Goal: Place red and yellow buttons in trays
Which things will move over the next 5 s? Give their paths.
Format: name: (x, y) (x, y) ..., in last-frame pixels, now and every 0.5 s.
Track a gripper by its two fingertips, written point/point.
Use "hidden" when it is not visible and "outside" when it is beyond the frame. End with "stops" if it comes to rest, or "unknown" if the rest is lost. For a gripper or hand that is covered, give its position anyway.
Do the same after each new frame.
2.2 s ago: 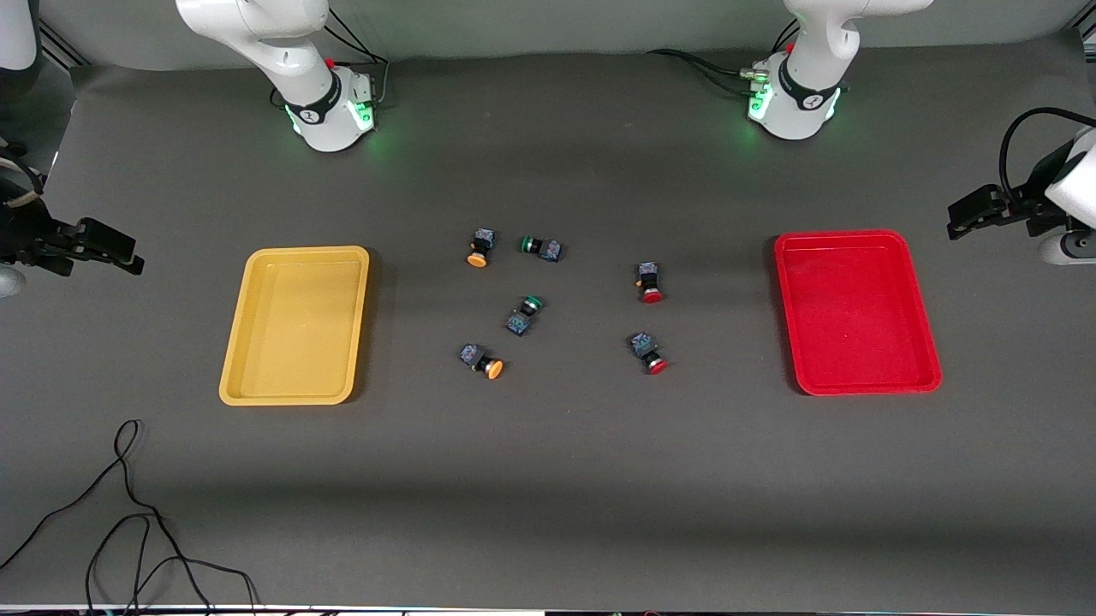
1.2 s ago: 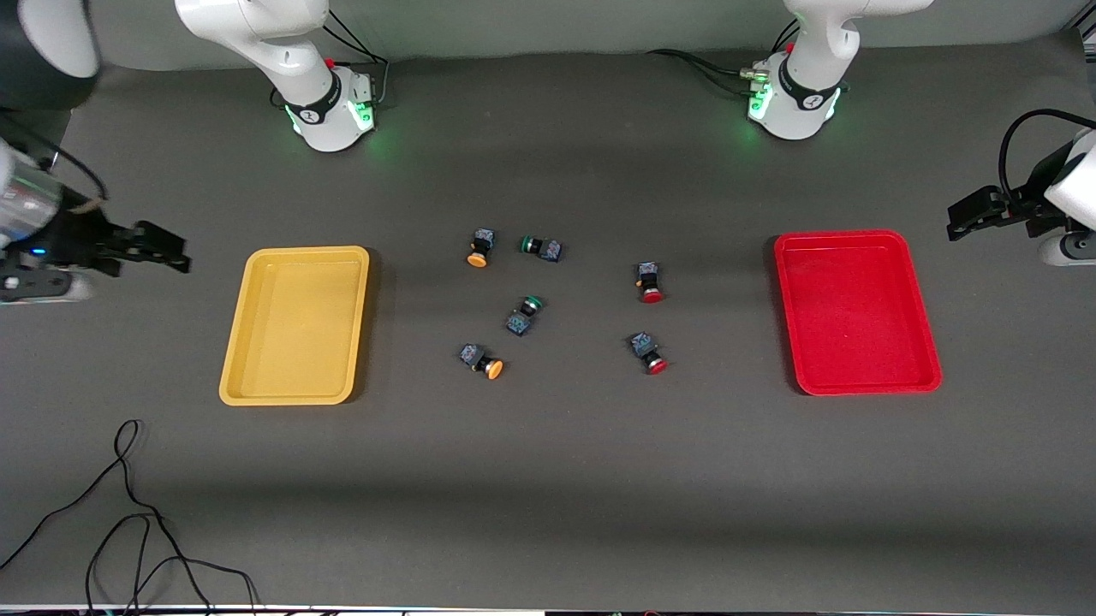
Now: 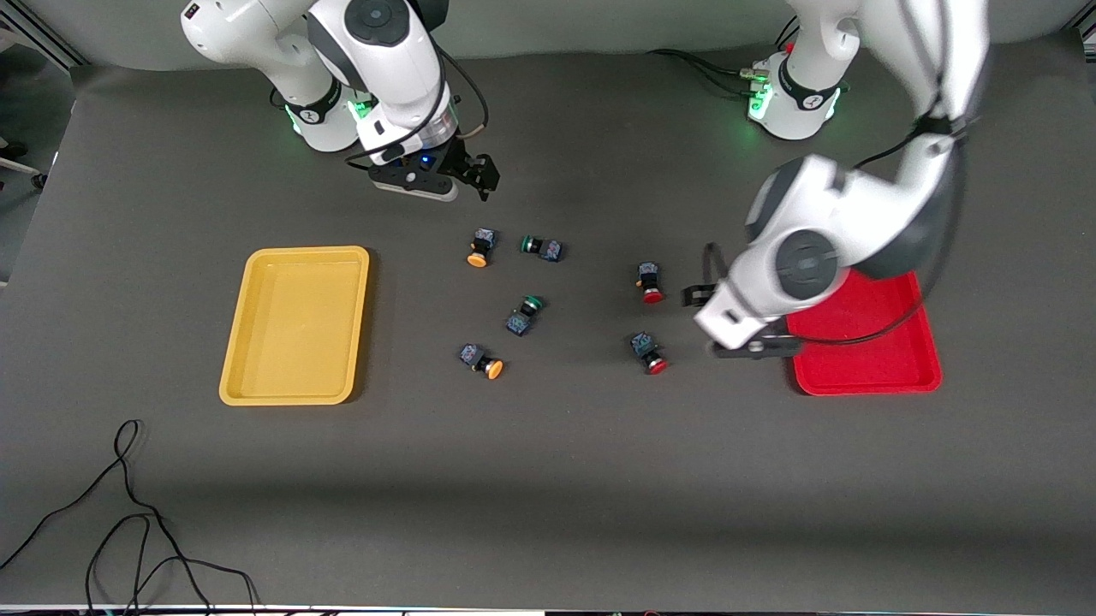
yellow push button: (481, 248) (481, 248) (481, 248) (482, 249) (464, 253) (393, 267) (323, 280) (260, 295) (245, 311) (267, 322) (272, 325)
red push button: (649, 281) hidden hidden hidden hidden hidden hidden (825, 274) (825, 274) hidden hidden
robot's left gripper: (695, 302)/(748, 299) (648, 308)/(693, 301) (629, 290)/(669, 281) (642, 289)/(658, 286) (721, 289)/(739, 285) (861, 276)/(880, 273) (823, 278)/(839, 277) (824, 281)/(860, 277) (759, 309)/(811, 303) (657, 369)/(698, 346) (626, 374)/(661, 347)
robot's right gripper: (435, 188)/(483, 197) (450, 208)/(494, 216) (454, 240)/(494, 250) (455, 251)/(493, 262) (468, 257)/(485, 262) (470, 247)/(485, 251) (389, 273)/(408, 275) (239, 312)/(257, 308) (246, 323)/(262, 320) (257, 336)/(278, 332) (239, 346)/(283, 334)

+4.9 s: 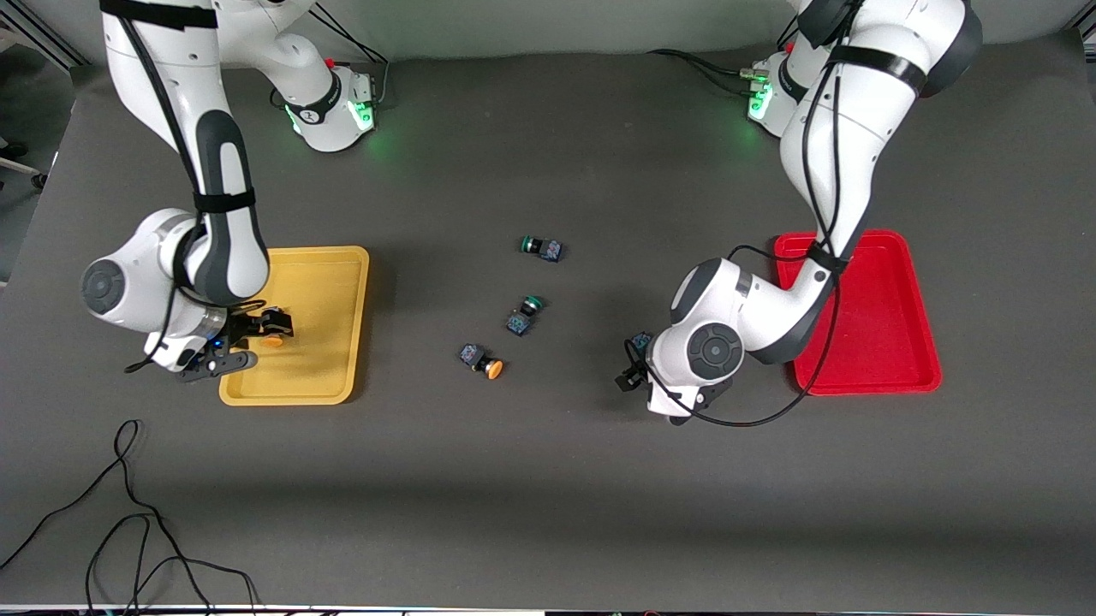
yellow push button: (481, 361) (481, 361) (481, 361) (481, 361) (481, 361) hidden hidden (431, 318) (371, 318) (289, 320) (321, 320)
red push button: (647, 352) (648, 353) (711, 349) (850, 332) (873, 319) (858, 318) stops
robot's left gripper: (627, 375)/(663, 348) (637, 366)/(660, 349) (682, 365)/(700, 355) (857, 337)/(879, 331) (863, 326)/(883, 322) (871, 331)/(918, 324) (943, 319)/(1007, 316) (966, 292)/(1039, 292) (968, 294)/(1042, 295) (961, 294)/(1035, 292) (956, 285)/(1029, 283)
robot's right gripper: (247, 344)/(287, 333) (244, 345)/(292, 331) (362, 346)/(410, 319) (426, 374)/(467, 343) (455, 384)/(492, 356) (466, 381)/(495, 359) (478, 369)/(491, 360) (456, 333)/(474, 329) (352, 325)/(371, 325) (284, 329)/(300, 328) (311, 332)/(328, 329)

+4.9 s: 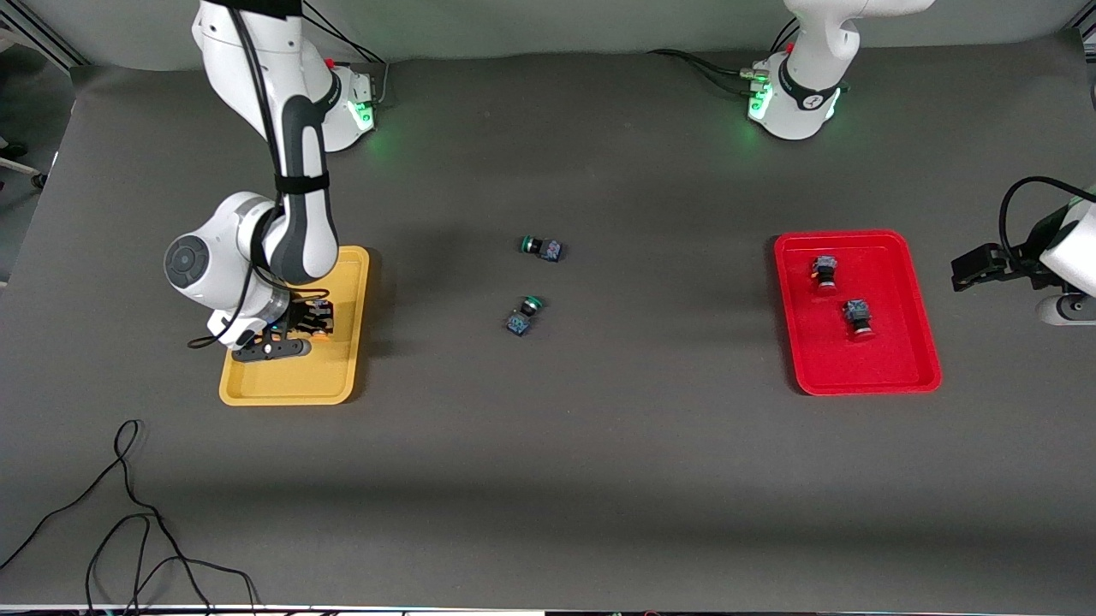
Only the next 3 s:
robot's right gripper: (313, 331)/(328, 329) (295, 338)/(337, 332) (253, 330)/(304, 323) (218, 318)/(277, 313) (170, 297)/(229, 298) (109, 274)/(170, 277) (102, 272)/(162, 275)

